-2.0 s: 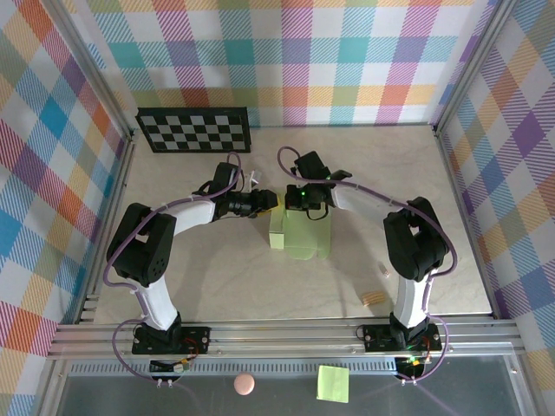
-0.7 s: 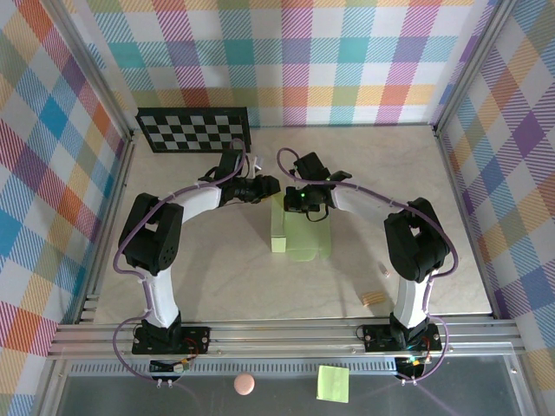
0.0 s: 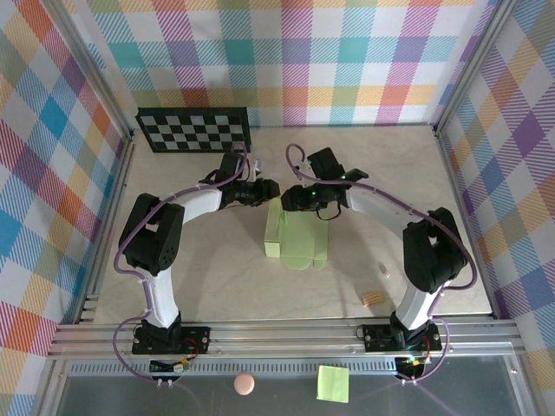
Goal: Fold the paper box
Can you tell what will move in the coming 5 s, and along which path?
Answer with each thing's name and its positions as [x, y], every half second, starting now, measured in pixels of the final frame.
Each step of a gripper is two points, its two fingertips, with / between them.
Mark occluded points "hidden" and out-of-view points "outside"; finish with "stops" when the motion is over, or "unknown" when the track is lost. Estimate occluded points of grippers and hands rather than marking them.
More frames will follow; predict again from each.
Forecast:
light green paper box: [297, 232] [299, 237] [300, 250] [299, 252] [289, 252] [286, 249] [287, 248] [289, 247] [290, 245] [295, 246] [297, 249]
robot's left gripper: [275, 197]/[281, 194] [279, 200]/[285, 198] [287, 209]/[293, 208] [291, 212]/[296, 210] [289, 210]/[295, 208] [275, 208]/[288, 205] [255, 201]/[267, 199] [260, 222]/[269, 219] [267, 223]/[275, 220] [261, 219]/[273, 216] [259, 203]/[275, 201]
robot's right gripper: [285, 206]/[296, 205] [296, 218]/[302, 212] [295, 229]/[299, 224] [285, 229]/[288, 224] [283, 224]/[284, 223] [283, 218]/[284, 217] [285, 219]/[286, 218] [285, 224]/[287, 222] [287, 220]/[289, 219] [287, 225]/[294, 219] [307, 225]/[315, 219]

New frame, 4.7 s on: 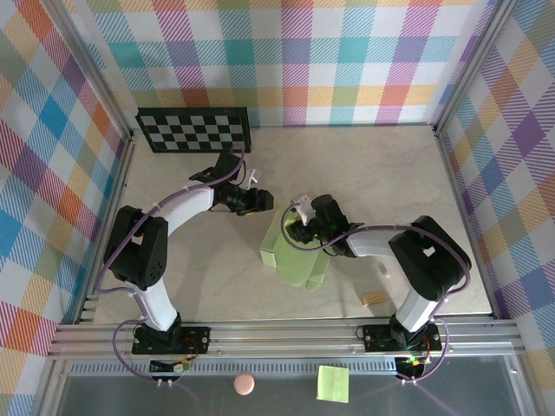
light green paper box: [297, 248] [297, 249] [298, 249] [298, 249] [298, 249] [289, 230] [283, 214] [288, 211] [293, 207] [294, 204] [291, 202]
robot's left gripper: [260, 210]/[273, 208] [269, 197]/[288, 198] [274, 212]/[296, 216] [279, 215]/[295, 219] [279, 216]/[290, 219] [259, 202]/[270, 203] [251, 191]/[261, 188] [256, 190]/[265, 186] [243, 193]/[261, 186] [218, 186]/[236, 179] [207, 190]/[225, 180]
robot's right gripper: [290, 226]/[298, 219] [316, 218]/[326, 212] [319, 217]/[329, 211] [318, 219]/[329, 213] [318, 212]/[329, 207] [320, 199]/[334, 197] [309, 209]/[320, 210] [309, 211]/[312, 212] [313, 203]/[314, 203] [315, 200]/[315, 200] [302, 187]/[303, 186]

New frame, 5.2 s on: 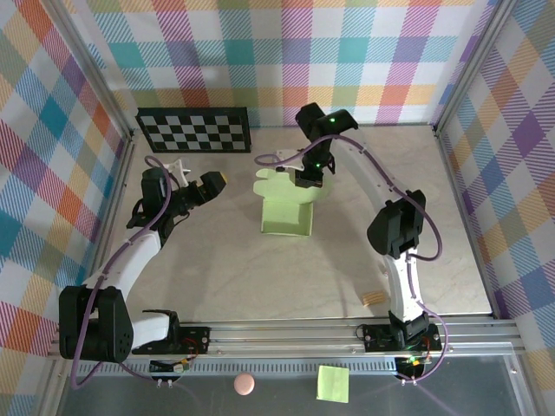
robot's left gripper: [207, 186]/[224, 178] [218, 184]/[232, 181] [234, 183]/[247, 186] [235, 179]/[249, 184] [237, 180]/[251, 187] [246, 191]/[258, 200] [252, 195]/[260, 202] [255, 190]/[260, 194] [257, 191]/[259, 193] [259, 191]/[261, 193] [262, 190]/[262, 190]
robot's right gripper: [300, 186]/[300, 185] [293, 192]/[292, 183] [307, 175]/[313, 161] [306, 163]/[315, 153] [310, 187]/[319, 177] [328, 198]/[337, 187] [324, 199]/[329, 191] [319, 195]/[322, 188] [317, 195]/[318, 190] [317, 193]/[317, 192] [316, 189]/[316, 189]

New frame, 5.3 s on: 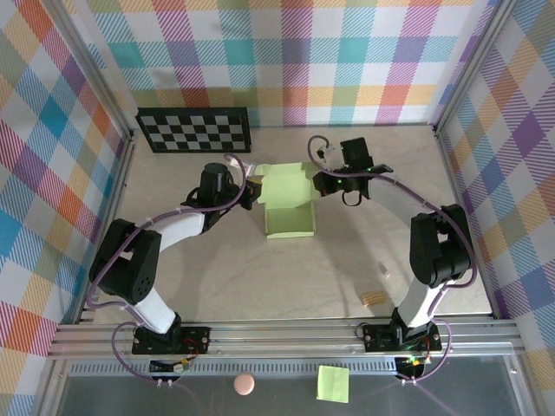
light green paper box: [288, 198] [291, 189] [292, 186] [292, 188] [292, 191] [292, 194] [291, 197] [288, 200] [287, 203] [285, 205] [287, 223]
robot's left gripper: [262, 185]/[262, 185] [263, 176]/[264, 176] [268, 166]/[272, 168] [269, 174]/[271, 175] [269, 176]/[273, 177] [272, 183]/[275, 184] [267, 193]/[276, 198] [249, 192]/[264, 198] [246, 160]/[263, 165] [274, 172]/[286, 175] [279, 187]/[290, 190]
robot's right gripper: [315, 183]/[316, 183] [314, 178]/[315, 178] [317, 172]/[317, 172] [316, 176]/[317, 176] [315, 177]/[316, 177] [317, 184]/[317, 184] [315, 190]/[315, 190] [314, 192]/[314, 192] [310, 195]/[311, 195] [310, 197]/[311, 197] [308, 209]/[312, 208]

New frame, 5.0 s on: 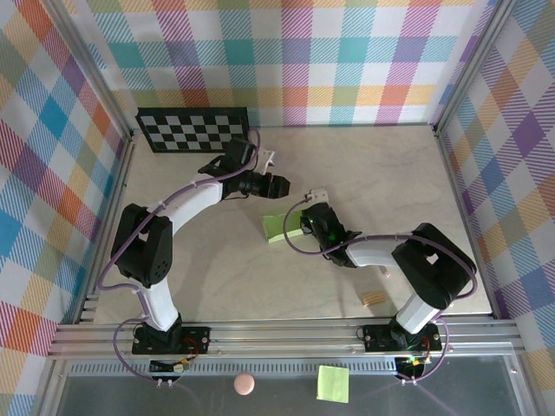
light green paper box: [287, 223] [287, 221] [286, 222] [285, 222] [286, 222] [287, 220] [287, 223] [285, 234] stops
robot's left gripper: [279, 188]/[290, 190] [278, 208]/[288, 210] [275, 214]/[285, 217] [261, 196]/[277, 199] [258, 222]/[270, 219] [262, 224]/[270, 222] [262, 225]/[269, 224] [255, 234]/[266, 235] [267, 207]/[277, 212] [276, 208]/[281, 212] [276, 209]/[281, 213]
robot's right gripper: [308, 209]/[313, 208] [317, 227]/[324, 225] [320, 220]/[334, 216] [309, 209]/[323, 207] [303, 218]/[314, 218] [306, 221]/[311, 221] [308, 227]/[312, 227] [304, 232]/[314, 232] [313, 217]/[325, 215] stops

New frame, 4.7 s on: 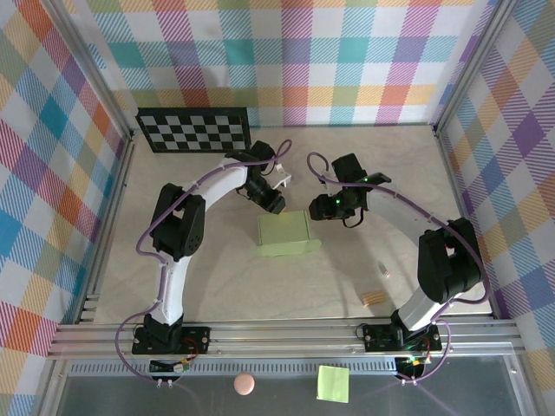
robot's left gripper: [276, 208]/[281, 212] [277, 209]/[280, 212] [277, 209]/[281, 212] [277, 209]/[280, 212] [275, 208]/[278, 211] [274, 208]/[277, 211] [260, 193]/[264, 195] [244, 193]/[255, 197] [246, 209]/[258, 216] [248, 219]/[258, 226] [250, 220]/[255, 224]
robot's right gripper: [314, 216]/[326, 214] [314, 216]/[325, 214] [297, 231]/[306, 221] [294, 257]/[291, 229] [293, 243]/[287, 217] [291, 232]/[286, 217] [292, 229]/[289, 216] [294, 237]/[293, 222] [297, 231]/[297, 215] [303, 223]/[304, 210] [305, 225]/[306, 215]

